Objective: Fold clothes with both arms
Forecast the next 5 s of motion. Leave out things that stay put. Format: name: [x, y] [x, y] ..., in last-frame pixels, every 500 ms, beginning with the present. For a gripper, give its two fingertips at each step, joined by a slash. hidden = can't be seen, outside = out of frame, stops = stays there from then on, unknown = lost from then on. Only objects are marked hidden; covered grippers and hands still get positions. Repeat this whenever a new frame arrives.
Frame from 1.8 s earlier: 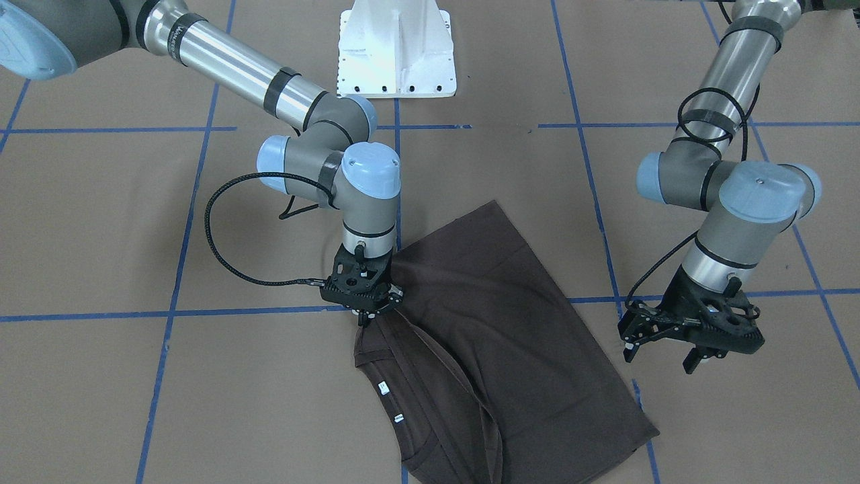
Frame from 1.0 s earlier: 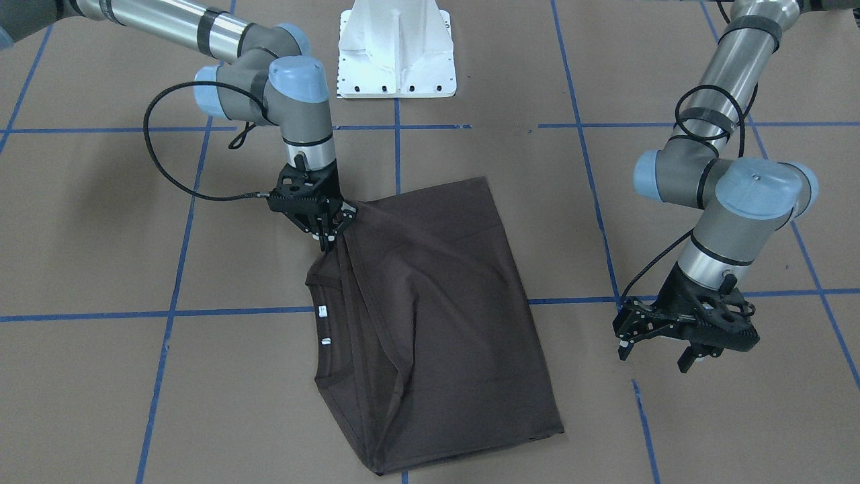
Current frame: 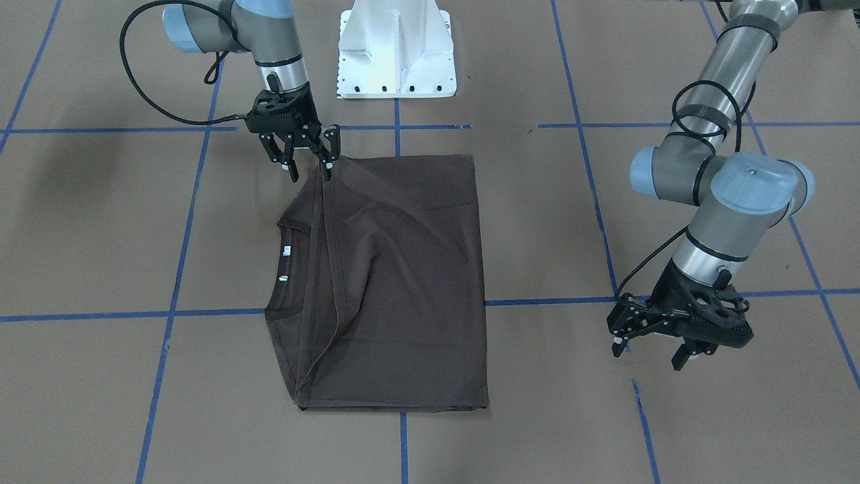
robot's left gripper: [674, 366]/[618, 353] [670, 365]/[615, 352] [669, 365]/[613, 351] [669, 365]/[614, 351] [669, 365]/[614, 351] [669, 364]/[614, 351] [669, 364]/[614, 350] [669, 363]/[614, 350] [659, 358]/[605, 344] [569, 281]/[523, 267] [493, 185]/[467, 179]
robot's right gripper: [324, 184]/[299, 184] [342, 164]/[315, 167] [339, 160]/[322, 162] [331, 161]/[313, 163] [333, 158]/[317, 160] [328, 158]/[328, 158] [321, 159]/[321, 159] [320, 148]/[319, 148] [322, 128]/[301, 132] [309, 126]/[270, 133] [297, 128]/[259, 136]

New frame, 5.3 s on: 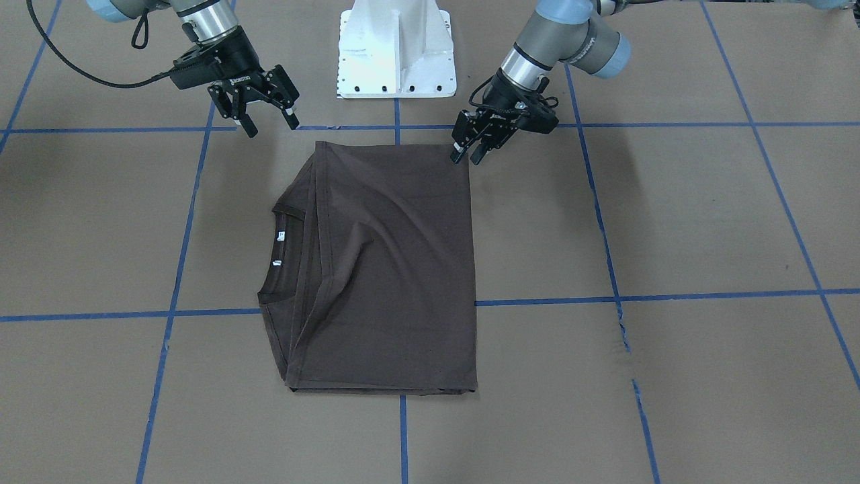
robot's left gripper: [473, 164]/[453, 162] [470, 156]/[453, 155] [469, 151]/[452, 150] [464, 148]/[448, 147] [458, 147]/[447, 146] [459, 147]/[446, 146] [455, 147]/[447, 147] [449, 145]/[449, 145] stops
robot's right gripper: [295, 129]/[257, 137] [293, 131]/[255, 138] [291, 131]/[253, 139] [291, 132]/[253, 139] [291, 132]/[253, 139] [291, 132]/[252, 139] [290, 132]/[252, 139] [302, 136]/[265, 140] [338, 149]/[306, 142] [337, 161]/[307, 153] [337, 161]/[307, 152]

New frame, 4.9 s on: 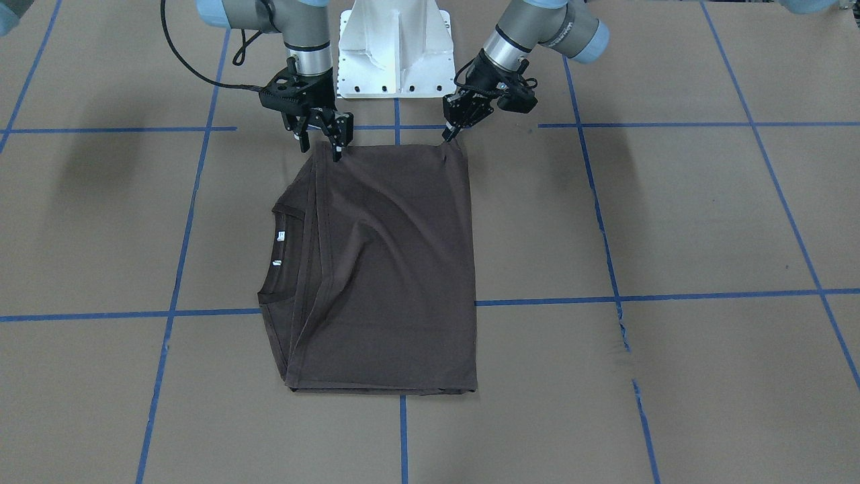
dark brown T-shirt: [378, 269] [378, 269] [378, 269] [378, 269] [378, 264] [378, 221] [378, 178] [378, 176] [378, 200] [378, 222] [378, 223]
robot's left gripper: [446, 141]/[445, 141] [446, 141]/[445, 141] [446, 140]/[445, 140] [447, 141]/[447, 141] [447, 140]/[446, 140] [446, 104]/[445, 104] [456, 43]/[456, 43] [447, 75]/[446, 74] [454, 130]/[453, 130] [457, 195]/[456, 195] [461, 238]/[460, 238]
robot's right gripper: [337, 161]/[308, 153] [334, 163]/[306, 155] [331, 166]/[305, 158] [328, 166]/[313, 161] [325, 161]/[323, 160] [329, 133]/[327, 133] [315, 63]/[313, 63] [315, 92]/[313, 91] [321, 142]/[319, 141] [323, 205]/[321, 204] [322, 228]/[320, 227]

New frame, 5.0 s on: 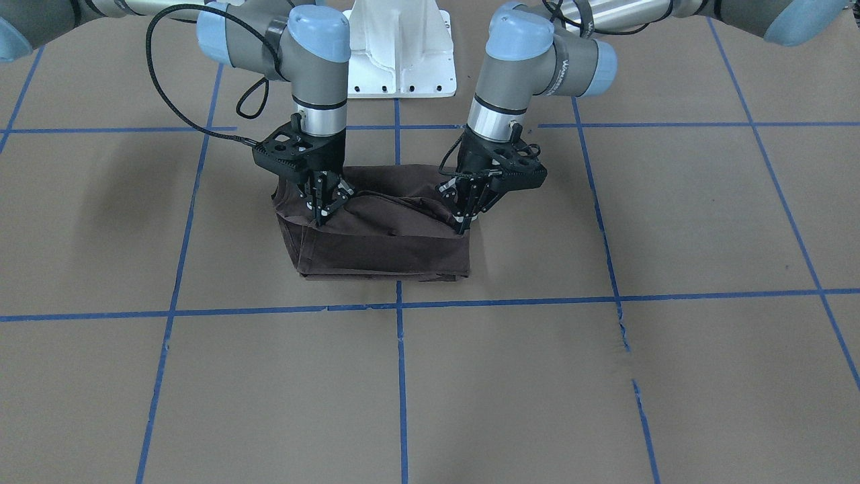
robot's left gripper: [461, 238]/[460, 238] [458, 258]/[458, 258] [474, 254]/[456, 254] [509, 236]/[462, 232] [510, 235]/[463, 231] [509, 234]/[463, 230] [506, 232]/[460, 227] [487, 237]/[443, 238] [468, 251]/[441, 258] [456, 265]/[429, 276] [457, 271]/[430, 282]
robot's right gripper: [322, 228]/[320, 227] [327, 247]/[325, 246] [337, 251]/[315, 243] [375, 227]/[329, 216] [391, 220]/[344, 214] [375, 247]/[329, 240] [336, 308]/[286, 295] [329, 323]/[275, 312] [332, 320]/[277, 310] [326, 317]/[272, 308] [322, 317]/[268, 307]

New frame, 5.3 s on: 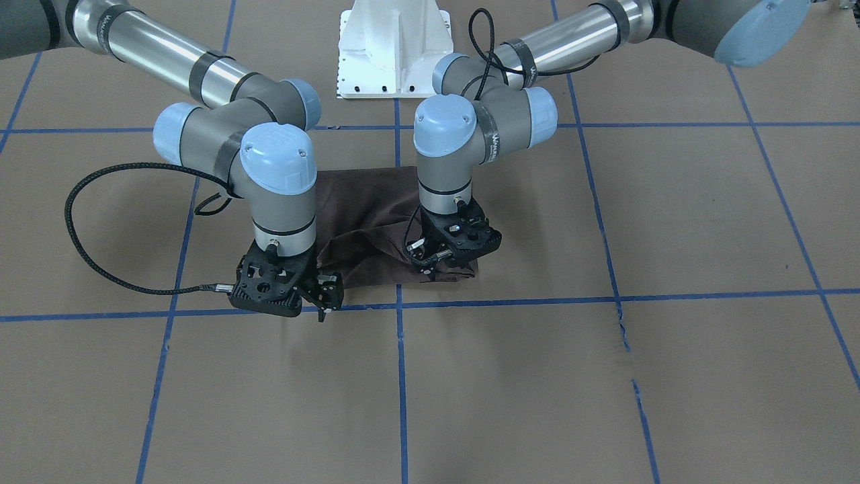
dark brown T-shirt: [379, 226] [379, 226] [379, 226] [385, 231] [394, 237] [398, 240] [398, 241] [399, 242] [400, 243] stops
robot's left gripper: [459, 266]/[431, 277] [461, 263]/[434, 274] [459, 260]/[434, 271] [450, 263]/[441, 267] [474, 279]/[473, 280] [490, 284]/[480, 287] [507, 255]/[464, 259] [483, 248]/[437, 254] [491, 264]/[446, 271] [513, 288]/[468, 296] [540, 307]/[492, 314]

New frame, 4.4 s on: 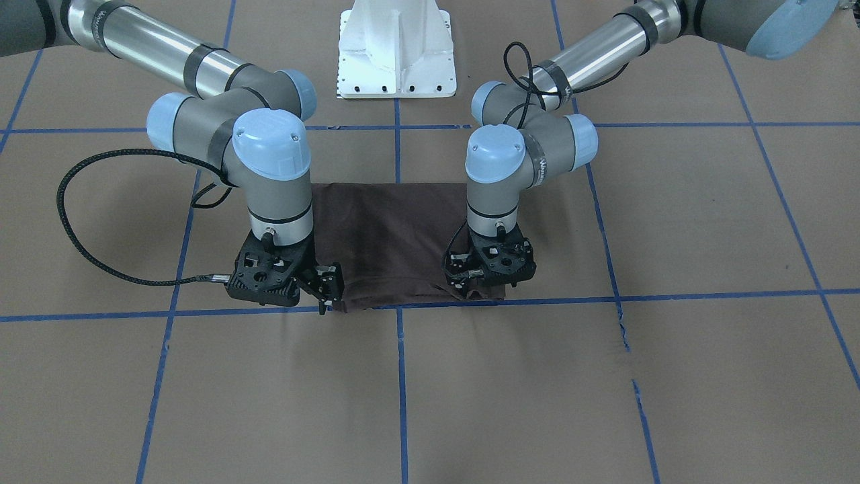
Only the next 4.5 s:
robot's left gripper: [510, 285]/[464, 292] [538, 305]/[490, 312] [544, 305]/[493, 309] [586, 232]/[531, 227] [743, 180]/[680, 170] outside/[827, 149] outside/[856, 134] outside/[859, 122] stops
robot's right gripper: [321, 310]/[267, 302] [321, 310]/[267, 301] [321, 300]/[266, 293] [250, 261]/[192, 262] [19, 216]/outside outside outside outside stops

